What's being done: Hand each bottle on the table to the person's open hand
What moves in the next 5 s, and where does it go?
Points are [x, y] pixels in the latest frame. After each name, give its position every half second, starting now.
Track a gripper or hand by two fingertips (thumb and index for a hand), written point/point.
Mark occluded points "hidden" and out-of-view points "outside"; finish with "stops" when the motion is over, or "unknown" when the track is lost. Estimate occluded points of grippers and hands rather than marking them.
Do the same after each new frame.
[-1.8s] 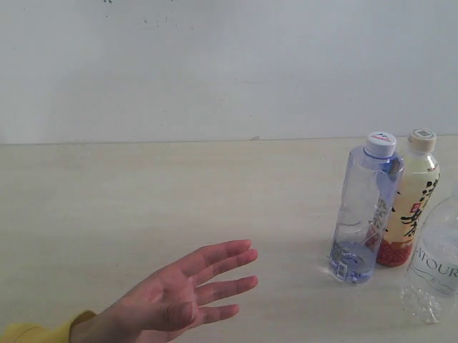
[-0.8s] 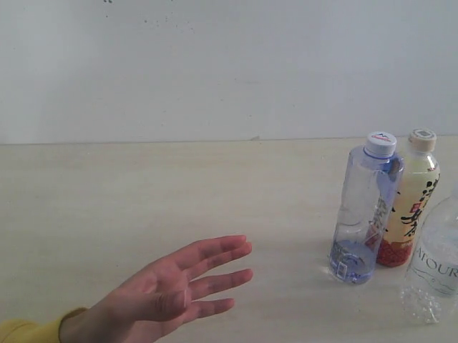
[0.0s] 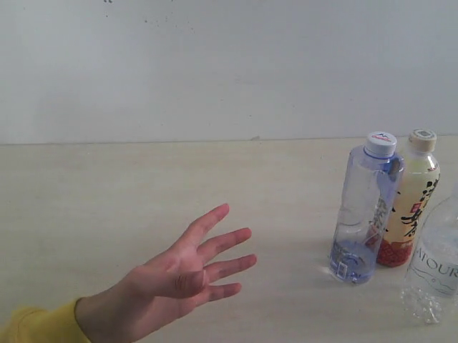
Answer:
clear water bottle with white label: [438, 256] [438, 256] [438, 256] [438, 256] [438, 256] [441, 275] [447, 302] [414, 306] [386, 302] [312, 301] [224, 270]
person's hand: [204, 279]/[228, 207] [188, 184]/[255, 194] [190, 189]/[254, 194] [193, 191]/[255, 196] [194, 196]/[257, 197] [197, 207]/[260, 204] [200, 217]/[263, 209] [198, 217]/[263, 208] [196, 215]/[262, 207] [195, 216]/[260, 207] [190, 209]/[252, 209]
robot's right gripper: outside outside outside [450, 168]/outside [454, 185]/outside outside outside [445, 234]/outside [423, 228]/[446, 215] [295, 268]/[318, 247] [191, 209]/[220, 190]

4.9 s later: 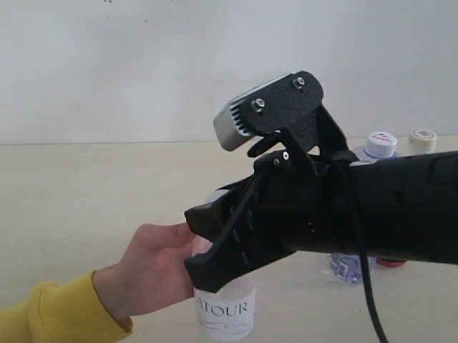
clear water bottle with white label: [225, 282] [210, 244] hidden hidden hidden hidden hidden hidden hidden hidden hidden
blue-tinted water bottle: [365, 210] [365, 210] [365, 210] [365, 210] [365, 210] [365, 210] [365, 210] [333, 207] [267, 210] [206, 213] hidden
person's hand: [200, 224]/[256, 213] [194, 225]/[221, 193] outside outside outside outside [293, 290]/[268, 184] [284, 278]/[263, 180] [257, 270]/[240, 189] [231, 264]/[218, 199] outside
robot's right gripper: [192, 221]/[220, 201] [192, 184]/[230, 163] [318, 37]/[404, 10] [382, 111]/[457, 100] [355, 136]/[421, 120] [350, 149]/[409, 137] [363, 147]/[394, 141] [348, 120]/[379, 114] [238, 128]/[269, 115] [203, 98]/[270, 73] [426, 70]/outside

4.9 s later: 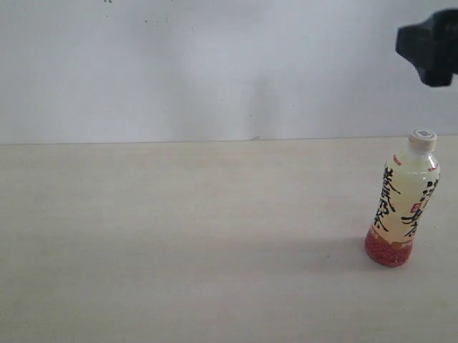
cream and red tea bottle: [404, 201] [404, 201] [406, 201] [398, 179] [278, 217] [188, 206] [26, 197] hidden hidden hidden hidden
person's hand: outside outside [251, 283]/[248, 186] [281, 281]/[267, 191] [283, 253]/[255, 164] [216, 238]/[192, 189] [57, 214]/[50, 178] outside outside outside outside
robot's right gripper: [411, 37]/outside [407, 127]/outside [401, 142]/[436, 140] [399, 108]/[427, 107] [263, 138]/[290, 129] [206, 127]/[242, 117] [316, 38]/[347, 34] outside outside outside outside

